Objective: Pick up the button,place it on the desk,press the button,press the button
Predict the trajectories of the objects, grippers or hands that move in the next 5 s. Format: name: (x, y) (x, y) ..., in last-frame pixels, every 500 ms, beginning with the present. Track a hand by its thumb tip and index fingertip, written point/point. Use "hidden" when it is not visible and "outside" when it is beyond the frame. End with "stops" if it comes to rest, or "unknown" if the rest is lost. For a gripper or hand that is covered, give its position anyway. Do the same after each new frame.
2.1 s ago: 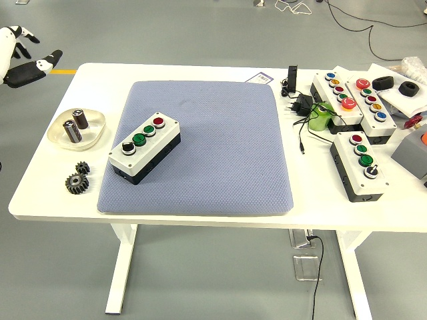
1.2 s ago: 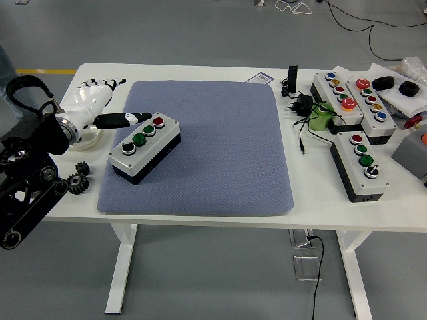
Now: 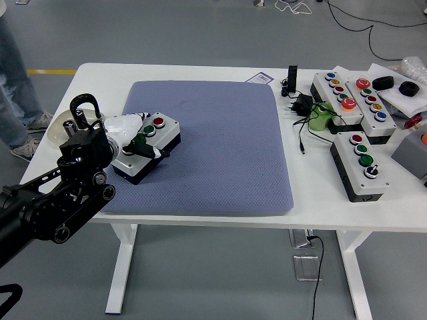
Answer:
white and black button box: (145, 147) (144, 147) (142, 146) (143, 145) (149, 136) (167, 135) (192, 141) (189, 153) stops
white and black robot hand: (168, 155)/(149, 115) (161, 159)/(141, 118) (151, 167)/(139, 121) (147, 167)/(139, 123) (150, 157)/(143, 115) (164, 156)/(165, 113) (185, 163)/(198, 119) (181, 173)/(193, 131) (180, 174)/(193, 133) (177, 169)/(193, 132) (177, 166)/(194, 125)

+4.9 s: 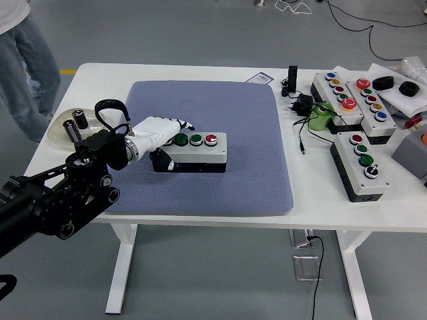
white and black robot hand: (177, 167)/(193, 129) (180, 160)/(195, 113) (184, 136)/(199, 85) (194, 142)/(215, 104) (202, 149)/(217, 130) (198, 153)/(211, 136) (196, 156)/(210, 139) (194, 145)/(208, 128) (186, 149)/(200, 131) (183, 155)/(197, 137) (180, 159)/(193, 138)
person's right hand: outside outside (54, 63)/(49, 68) (117, 61)/(113, 66) (213, 59)/(209, 65) (226, 53)/(220, 60) (245, 40)/(238, 46) (280, 34)/(275, 39) (251, 10)/(246, 16) (214, 9)/(211, 13) (156, 9)/(153, 14)
person's left hand: outside outside outside outside outside outside (354, 17)/(358, 22) (352, 29)/(355, 33) (336, 29)/(340, 33) (297, 25)/(301, 29) (237, 23)/(241, 27)

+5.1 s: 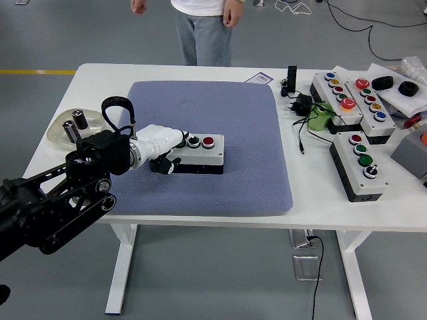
white and black robot hand: (179, 160)/(193, 139) (172, 127)/(183, 106) (163, 64)/(159, 33) (87, 4)/(105, 13) (68, 17)/(96, 28) (63, 17)/(90, 27) (55, 14)/(83, 24) (54, 9)/(78, 18) (62, 14)/(82, 21) (70, 20)/(88, 28) (69, 23)/(88, 31)
person's right hand: (145, 9)/(141, 14) (105, 3)/(101, 7) outside outside outside outside outside outside outside outside outside
person's left hand: (225, 23)/(229, 27) (156, 36)/(162, 43) (35, 29)/(40, 35) outside outside outside outside outside outside outside outside

